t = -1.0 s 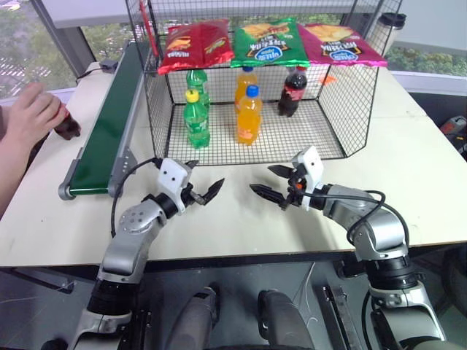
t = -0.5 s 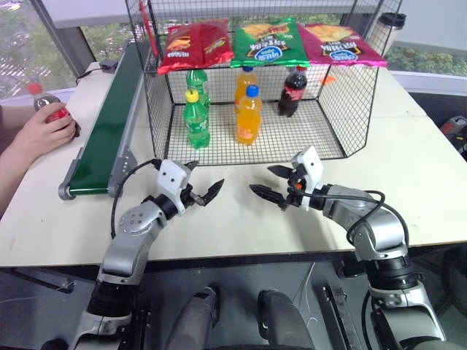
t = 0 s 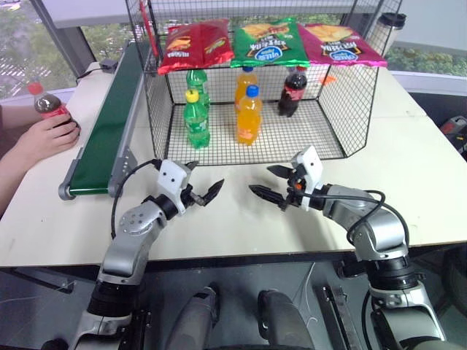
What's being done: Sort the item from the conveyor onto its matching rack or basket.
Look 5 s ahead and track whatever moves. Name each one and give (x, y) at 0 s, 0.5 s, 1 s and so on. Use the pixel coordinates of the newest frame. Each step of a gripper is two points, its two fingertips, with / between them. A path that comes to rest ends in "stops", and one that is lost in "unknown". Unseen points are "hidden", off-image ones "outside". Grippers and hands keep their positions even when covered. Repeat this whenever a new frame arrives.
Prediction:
cola bottle with red cap: (55, 114) (55, 114) (71, 94) (98, 77) (112, 76) (103, 97) (91, 127) (93, 140) (142, 137) (226, 155) (247, 161)
left gripper: (198, 161)/(224, 179) (198, 162)/(225, 179) (186, 152)/(214, 169) (170, 141)/(201, 155) (101, 127)/(142, 128) (67, 141)/(109, 137) (76, 145)/(115, 143) (93, 145)/(124, 144) (143, 145)/(170, 148) (228, 166)/(247, 179) (248, 173)/(265, 187)
right gripper: (266, 168)/(248, 186) (266, 168)/(248, 186) (261, 167)/(244, 188) (255, 166)/(240, 190) (249, 162)/(235, 188) (236, 154)/(225, 189) (235, 151)/(223, 186) (241, 147)/(228, 179) (247, 136)/(232, 168) (253, 128)/(235, 156) (255, 125)/(237, 154)

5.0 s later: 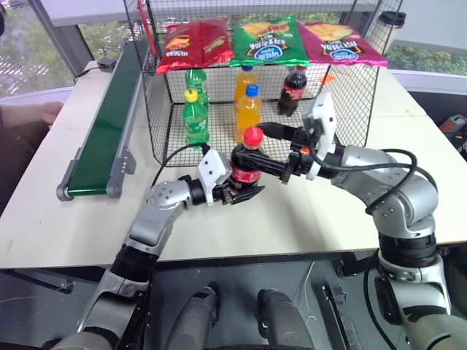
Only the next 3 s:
cola bottle with red cap: (247, 161) (246, 160) (247, 162) (274, 132) (291, 113) (293, 115) (295, 118)
left gripper: (248, 173)/(265, 187) (247, 172)/(263, 186) (242, 165)/(266, 188) (231, 149)/(255, 173) (223, 134)/(250, 157) stops
right gripper: (255, 125)/(237, 154) (250, 133)/(240, 147) (250, 134)/(241, 147) (277, 107)/(270, 117) (294, 89)/(287, 97) (295, 91)/(286, 99) (296, 93)/(285, 101)

